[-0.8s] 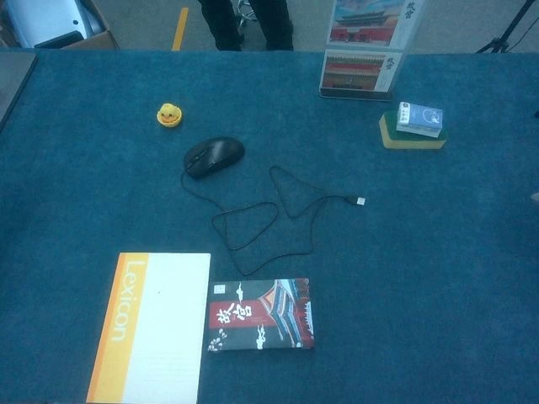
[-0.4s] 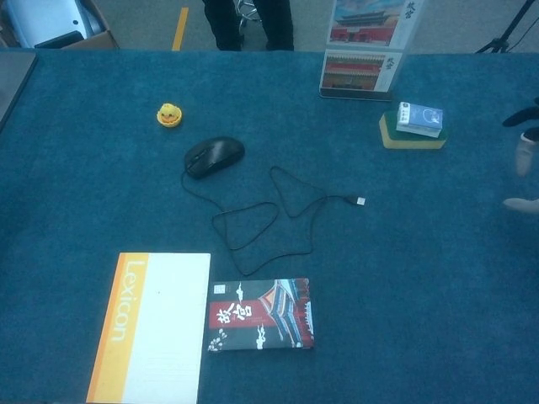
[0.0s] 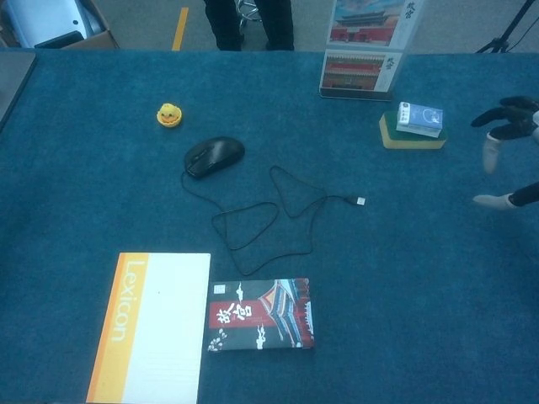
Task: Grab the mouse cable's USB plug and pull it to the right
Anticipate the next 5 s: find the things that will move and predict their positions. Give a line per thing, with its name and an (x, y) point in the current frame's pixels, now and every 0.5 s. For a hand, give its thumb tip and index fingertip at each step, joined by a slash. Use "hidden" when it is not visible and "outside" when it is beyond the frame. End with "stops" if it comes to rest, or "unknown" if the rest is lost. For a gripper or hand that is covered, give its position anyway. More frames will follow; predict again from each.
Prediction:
mouse cable's USB plug: (355, 200) (355, 200) (355, 200) (355, 200) (355, 200) (355, 200) (355, 200) (355, 200) (357, 204) (368, 181) (386, 148)
right robot hand: (474, 199)/(489, 172) (440, 183)/(441, 173) (415, 187)/(406, 174) (384, 201)/(373, 184) (369, 206)/(359, 190) (361, 206)/(352, 190) (353, 206)/(345, 190) (354, 208)/(347, 194) (354, 209)/(352, 201) (365, 185)/(366, 178) (381, 154)/(384, 146)

